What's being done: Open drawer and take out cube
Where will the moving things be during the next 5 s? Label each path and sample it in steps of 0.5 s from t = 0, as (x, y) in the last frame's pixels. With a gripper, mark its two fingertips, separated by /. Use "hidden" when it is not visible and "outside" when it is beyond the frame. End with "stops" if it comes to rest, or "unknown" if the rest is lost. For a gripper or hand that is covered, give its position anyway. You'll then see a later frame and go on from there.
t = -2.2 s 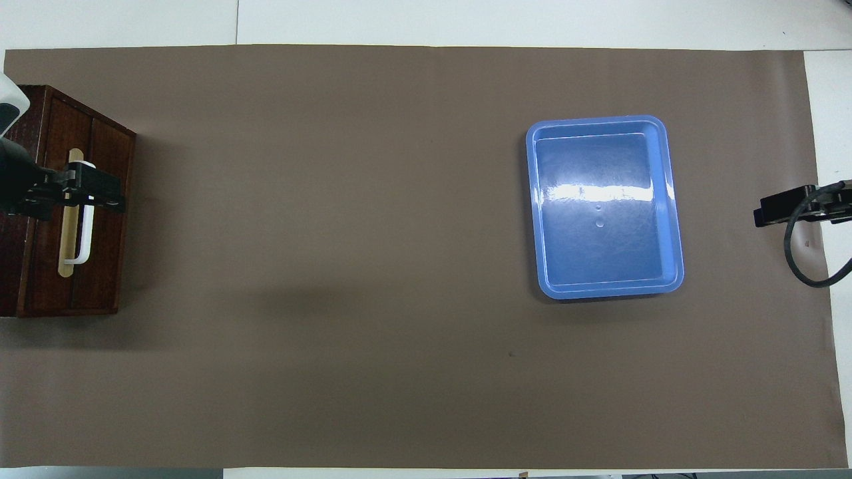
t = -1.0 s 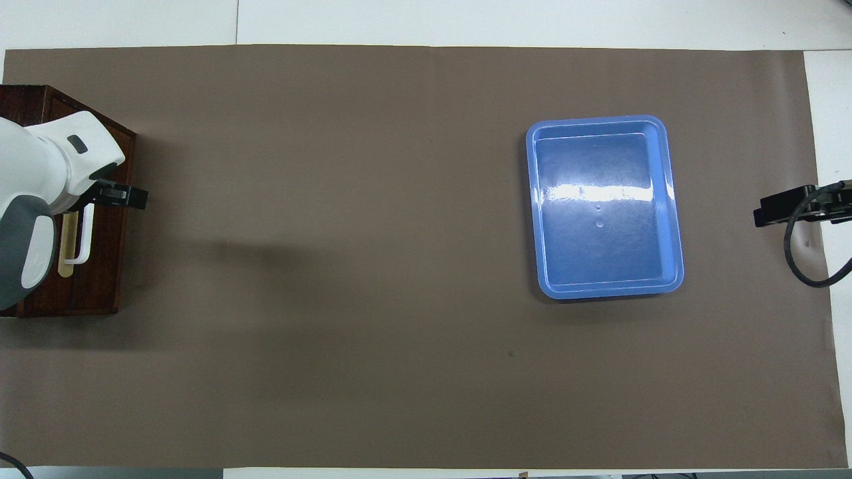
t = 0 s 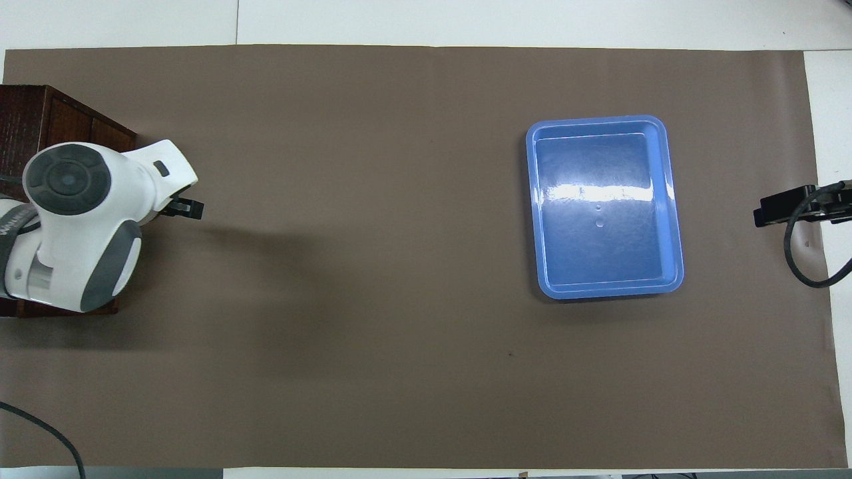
wooden drawer with white handle: (56, 209) (56, 209) (57, 209) (77, 209) (105, 209) stops
robot's left gripper: (181, 207)/(123, 195) (171, 205)/(111, 190) (133, 208)/(72, 192) (182, 203)/(125, 196) (238, 209)/(184, 204) (208, 174)/(144, 183) (59, 166)/(22, 220) (73, 196)/(70, 253) (83, 209)/(88, 262) (90, 225)/(92, 237) (77, 219)/(77, 220)
robot's right gripper: (832, 214)/(761, 217) (832, 214)/(761, 217) (832, 214)/(761, 217) (832, 214)/(761, 217) (829, 214)/(758, 217) (836, 214)/(765, 217) outside/(793, 217) (830, 211)/(758, 216) (803, 219)/(732, 229) (799, 226)/(726, 230) (747, 244)/(677, 225)

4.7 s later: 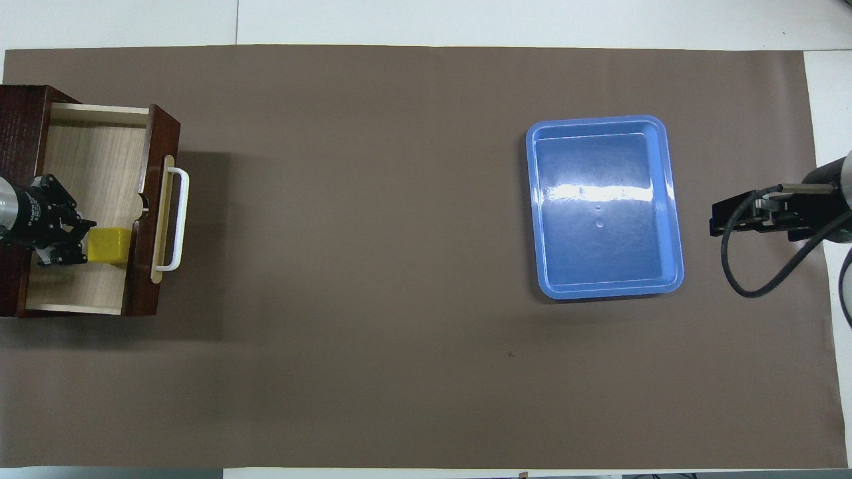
yellow cube: (109, 245) (109, 245) (109, 245) (109, 240) (92, 216) (207, 220) (306, 235) (353, 248) (370, 253) stops
robot's left gripper: (86, 225)/(86, 226) (80, 216)/(80, 230) (92, 206)/(92, 261) (101, 213)/(102, 263) (66, 202)/(65, 237) (191, 199)/(197, 235) (299, 227)/(308, 262) (336, 235)/(346, 271) (354, 242)/(364, 275) stops
robot's right gripper: (788, 232)/(715, 227) (715, 255)/(650, 226) (619, 263)/(570, 218) (600, 267)/(557, 218) (549, 272)/(516, 218) (484, 279)/(461, 221) (451, 276)/(433, 217) (423, 268)/(409, 211) (396, 267)/(374, 213) (392, 273)/(365, 221) (394, 280)/(367, 227)

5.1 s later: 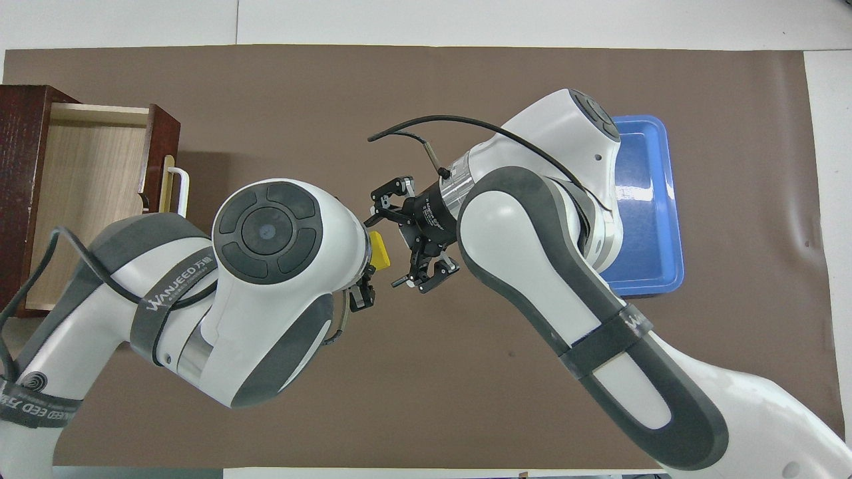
wooden drawer with white handle: (105, 209) (105, 209) (105, 209) (105, 209) (105, 209) (105, 209) (105, 209) (105, 209) (98, 209) (66, 209) (56, 209)
yellow cube: (369, 251) (369, 251) (369, 251) (369, 251) (370, 252) (373, 255) (373, 257) (381, 247) (461, 190) (546, 165) (591, 202)
robot's left gripper: (350, 239)/(362, 273) (350, 239)/(362, 273) (349, 240)/(361, 273) (349, 240)/(361, 273) (350, 242)/(361, 275) (352, 244)/(364, 277) (332, 225)/(350, 279) (230, 190)/(236, 247) (148, 177)/(143, 232) (82, 179)/(69, 233) (68, 183)/(49, 237)
robot's right gripper: (395, 281)/(367, 228) (391, 282)/(367, 229) (382, 292)/(356, 239) (385, 291)/(360, 237) (380, 283)/(361, 240) (377, 275)/(363, 243) (378, 275)/(364, 243) (387, 266)/(374, 234) (465, 206)/(458, 173) (543, 184)/(541, 153) (591, 219)/(585, 191)

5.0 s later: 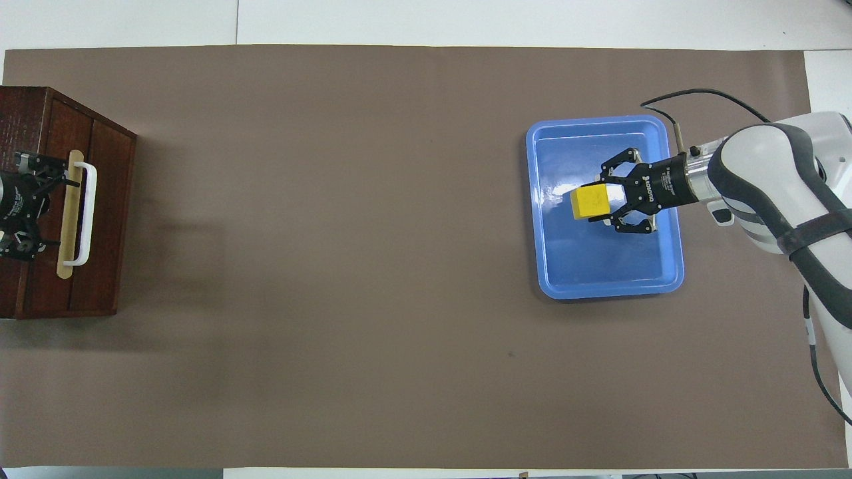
yellow cube: (590, 201) (610, 219) (607, 224) stops
robot's left gripper: (67, 184)/(49, 238) (111, 189)/(72, 244) (133, 211)/(62, 238) (139, 216)/(66, 233) (121, 223)/(48, 235) (122, 226)/(48, 235) (118, 222)/(45, 227) (118, 216)/(44, 221) (118, 216)/(44, 220) (122, 216)/(49, 220) (126, 215)/(54, 220)
robot's right gripper: (589, 218)/(582, 190) (607, 234)/(602, 207) (605, 239)/(600, 213) (609, 249)/(600, 206) (604, 246)/(593, 199) (618, 248)/(604, 191) (677, 251)/(647, 188) (737, 242)/(676, 208) (821, 202)/(745, 212) (841, 215)/(769, 221) (834, 214)/(760, 224)

